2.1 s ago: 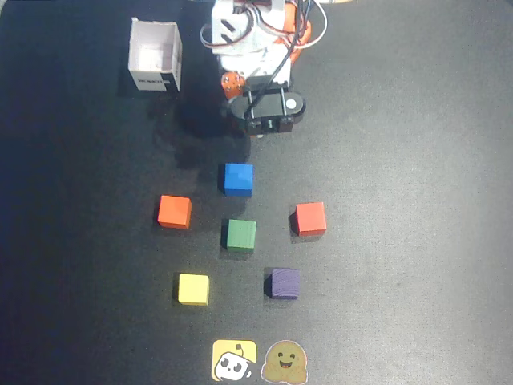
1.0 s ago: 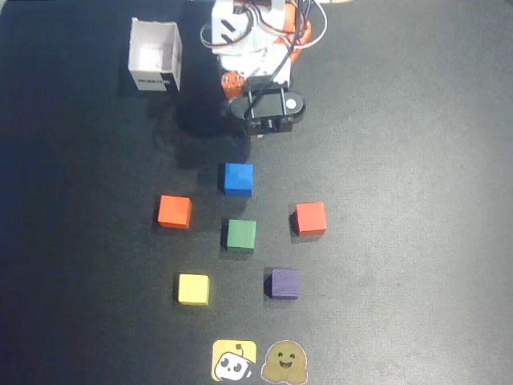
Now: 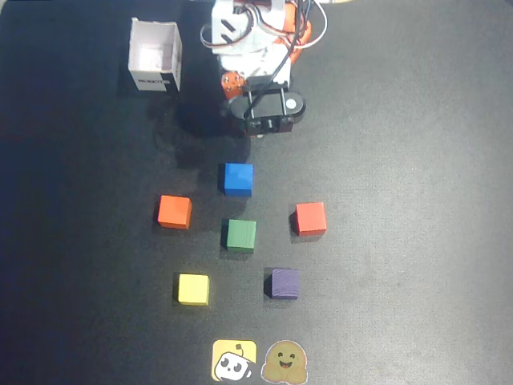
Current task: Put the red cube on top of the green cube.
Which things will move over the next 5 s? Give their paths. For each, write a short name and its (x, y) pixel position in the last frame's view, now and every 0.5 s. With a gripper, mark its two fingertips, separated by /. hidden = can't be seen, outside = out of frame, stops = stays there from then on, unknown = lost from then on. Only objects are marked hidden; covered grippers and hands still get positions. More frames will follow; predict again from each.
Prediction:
red cube: (311, 219) (311, 219) (311, 219) (311, 219) (311, 219) (311, 219) (311, 219) (311, 219) (312, 219) (298, 211) (262, 194)
gripper: (255, 133)/(255, 133) (255, 133)/(255, 133) (255, 133)/(255, 133) (255, 134)/(255, 134) (275, 167)/(271, 167) (321, 211)/(296, 213) (328, 223)/(300, 226) (325, 217)/(298, 220) (328, 214)/(305, 216) (319, 209)/(303, 209) (280, 195)/(263, 192)

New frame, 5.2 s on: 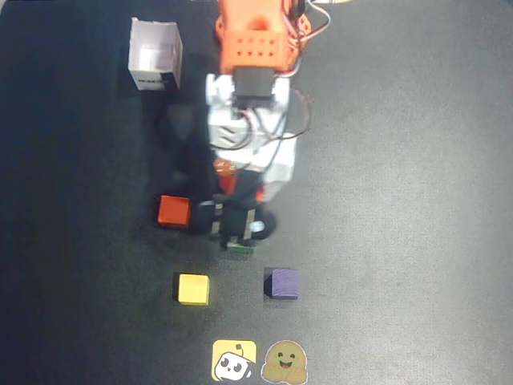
red cube: (248, 188) (235, 209) (234, 223) (236, 229) (239, 231) (240, 232) (239, 231) (236, 230) (234, 229) stops
gripper: (264, 196)/(247, 192) (250, 212)/(233, 206) (248, 230)/(231, 225) (249, 231)/(233, 227) (253, 233)/(236, 229) (253, 234)/(236, 231) (253, 233)/(236, 229) (248, 233)/(232, 229) (248, 231)/(230, 227) (248, 232)/(219, 224) (245, 233)/(216, 225)

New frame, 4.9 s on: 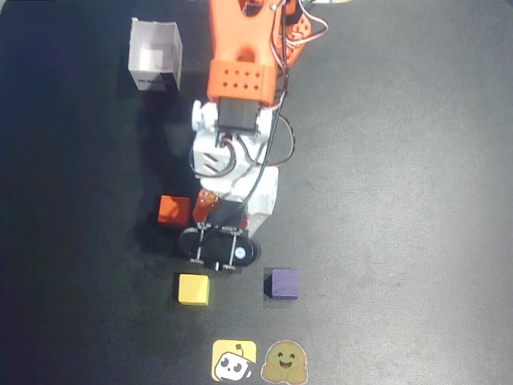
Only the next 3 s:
gripper: (245, 234)/(216, 226) (253, 218)/(241, 215) (256, 184)/(255, 184) (259, 162)/(259, 162) (264, 137)/(263, 137) stops

